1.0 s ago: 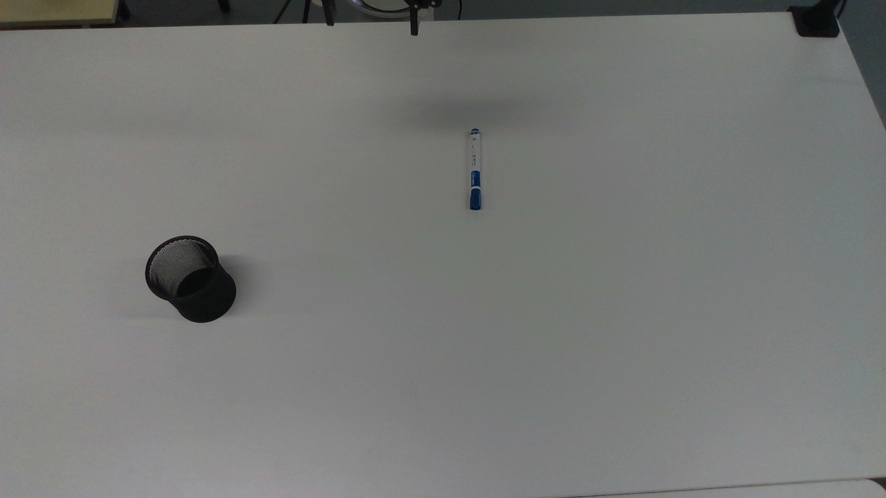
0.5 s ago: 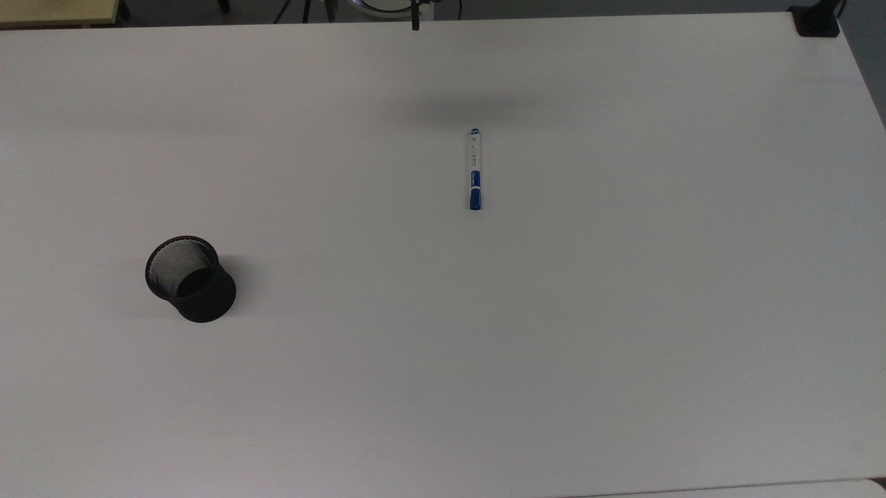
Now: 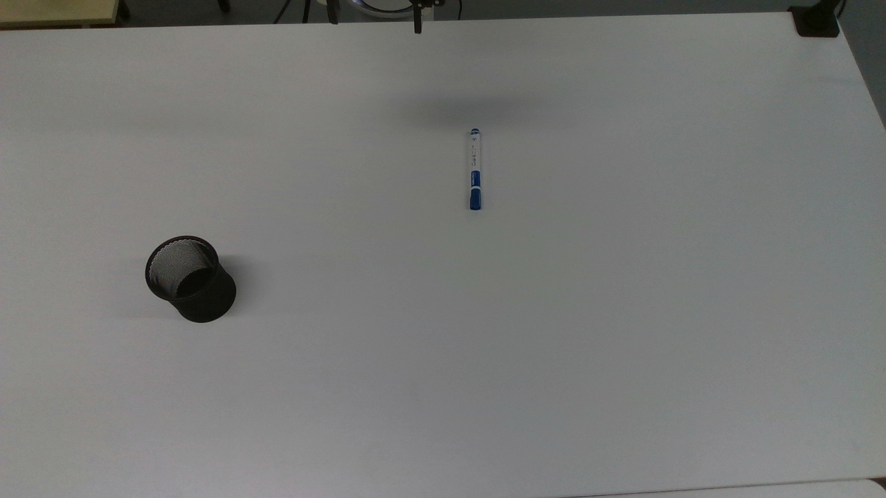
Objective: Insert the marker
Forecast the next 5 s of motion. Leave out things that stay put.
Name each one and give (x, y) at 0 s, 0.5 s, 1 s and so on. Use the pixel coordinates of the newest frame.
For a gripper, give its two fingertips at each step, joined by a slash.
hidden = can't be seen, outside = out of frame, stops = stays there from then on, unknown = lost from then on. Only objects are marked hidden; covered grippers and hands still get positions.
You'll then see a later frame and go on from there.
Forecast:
blue and white marker: (475, 169) (475, 169) (475, 169) (475, 169) (475, 169) (475, 169) (475, 169) (475, 169) (475, 169) (472, 178) (362, 196)
gripper: (338, 24)/(413, 31) (394, 74)/(461, 76) (420, 125)/(476, 125) (444, 158)/(490, 160) (465, 183)/(496, 185) (471, 196)/(486, 197) (460, 200)/(487, 201) (463, 207)/(487, 209) (468, 210)/(483, 211) (469, 218)/(481, 219) (338, 233)/(351, 237)

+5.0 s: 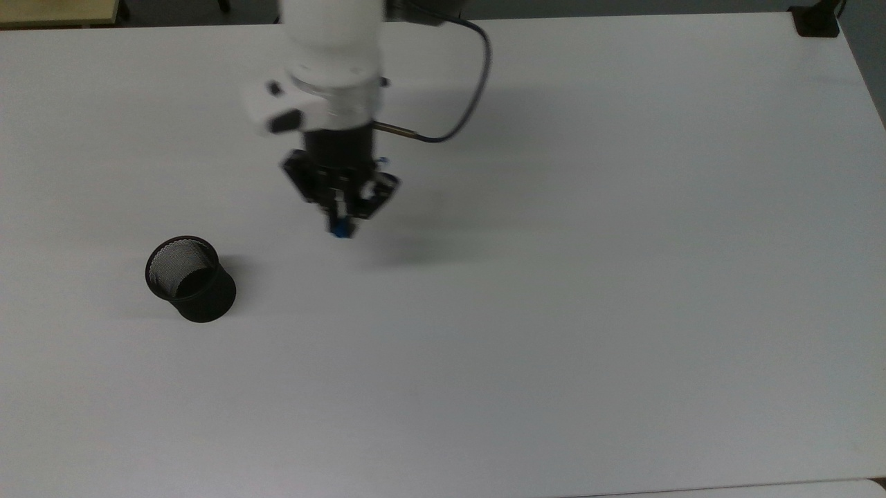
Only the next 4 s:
blue and white marker: (361, 196) (145, 181) (123, 225) (141, 254) (172, 278) (185, 284) stops
gripper: (335, 233)/(349, 237) (93, 198)/(106, 205) (74, 238)/(86, 245) (94, 270)/(107, 278) (100, 289)/(122, 300) (125, 270)/(185, 300) (257, 186)/(325, 215) (343, 86)/(415, 103) (339, 47)/(413, 57)

